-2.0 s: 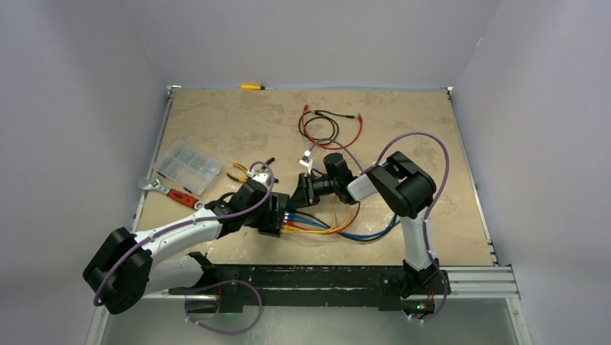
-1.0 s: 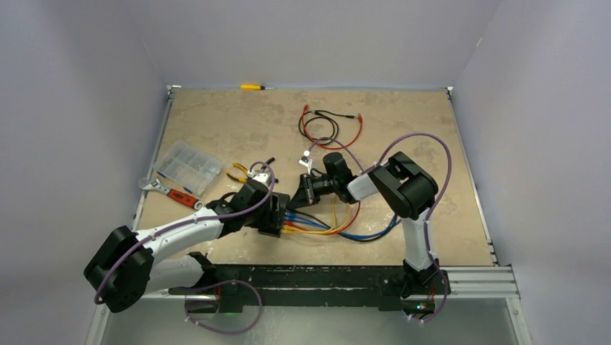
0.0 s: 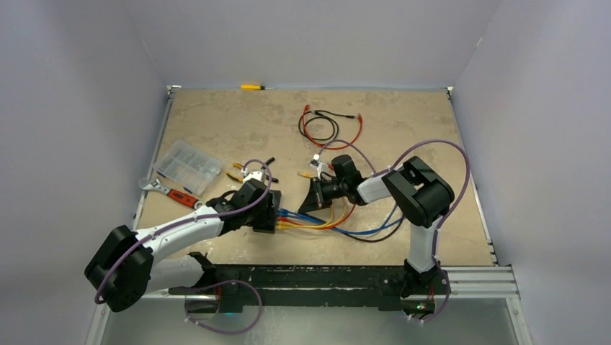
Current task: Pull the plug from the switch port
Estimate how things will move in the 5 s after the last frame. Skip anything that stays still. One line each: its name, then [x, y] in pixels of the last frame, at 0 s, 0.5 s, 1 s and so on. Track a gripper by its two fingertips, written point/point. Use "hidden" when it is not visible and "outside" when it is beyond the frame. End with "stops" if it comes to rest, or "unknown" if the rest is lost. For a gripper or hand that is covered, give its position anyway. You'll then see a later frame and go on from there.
black ethernet cable: [357, 237] [342, 233] [344, 233] [344, 233] [344, 233] [342, 232] [332, 222] [322, 209] [310, 181] [314, 164] [318, 161]
robot's right gripper: [300, 210]/[300, 210] [295, 188]/[295, 188] [294, 167]/[305, 164] [307, 179]/[321, 175] [308, 198]/[317, 195] [312, 198]/[312, 198] [305, 178]/[305, 178] [302, 162]/[302, 162] [300, 145]/[300, 145] [305, 139]/[305, 139] [315, 130]/[315, 130]

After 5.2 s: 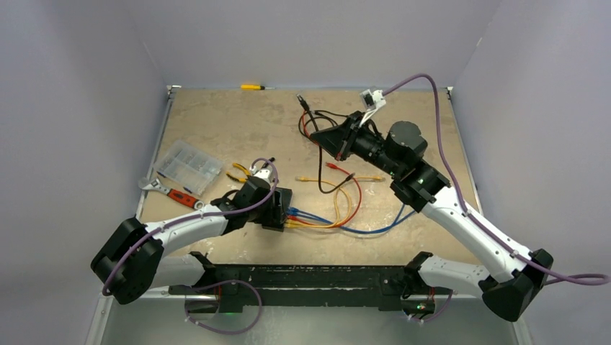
black ethernet cable: [320, 160] [329, 144] [335, 130] [332, 129] [330, 139] [331, 145] stops
robot's right gripper: [312, 133]/[312, 133] [317, 128]/[317, 128] [330, 93]/[330, 93] [319, 96]/[319, 96] [312, 97]/[317, 98] [318, 109]/[337, 110] [318, 156]/[335, 155] [306, 197]/[321, 192] [290, 213]/[299, 209] [288, 216]/[296, 213] [287, 216]/[293, 215]

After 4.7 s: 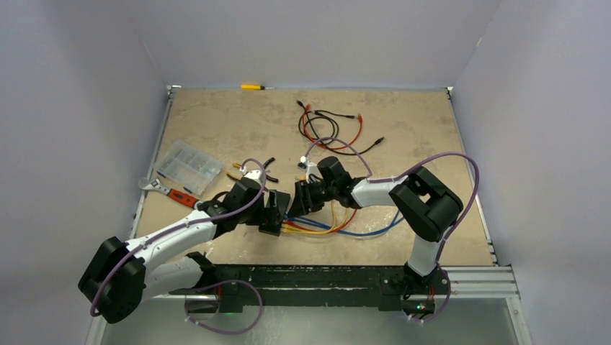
robot's right gripper: [288, 216]/[295, 213] [287, 216]/[292, 214] [284, 213]/[288, 212] [281, 212]/[287, 211] [288, 212]/[292, 211] [287, 211]/[290, 211] [286, 211]/[288, 211] [287, 211]/[288, 211] [289, 210]/[290, 210] [299, 212]/[299, 211] [299, 185]/[300, 185]

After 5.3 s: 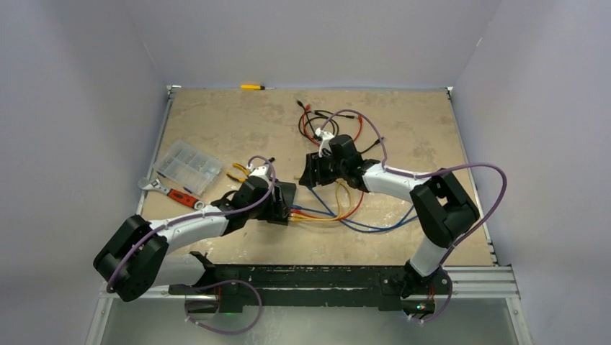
blue ethernet cable: [362, 231] [362, 231] [361, 232] [340, 220] [322, 209] [308, 200] [305, 179] [309, 161] [323, 157] [338, 153] [346, 147]
robot's right gripper: [300, 182]/[311, 179] [313, 193]/[323, 190] [316, 196]/[316, 196] [304, 184]/[304, 184] [294, 168]/[294, 168] [292, 156]/[292, 156] [291, 144]/[291, 144] [296, 129]/[296, 129] [302, 124]/[302, 124] [332, 119]/[332, 119] [343, 119]/[343, 119]

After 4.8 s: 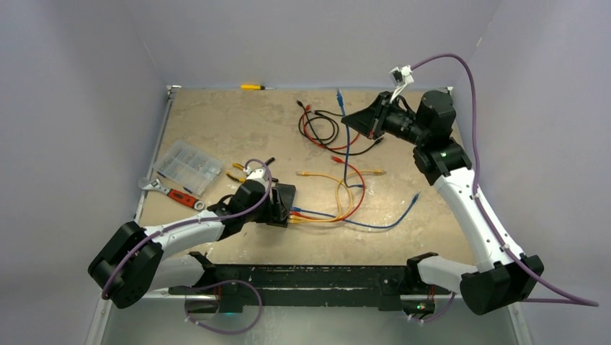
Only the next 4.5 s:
blue ethernet cable: [347, 150] [343, 139] [339, 122] [339, 131] [335, 135] [334, 138] [335, 139] stops
robot's right gripper: [344, 118]/[344, 118] [336, 110]/[336, 110] [335, 81]/[335, 81] [329, 95]/[329, 95] [319, 92]/[319, 92] [313, 91]/[313, 92] [313, 97]/[328, 98] [316, 117]/[334, 117] [304, 176]/[321, 172] [299, 202]/[312, 198]

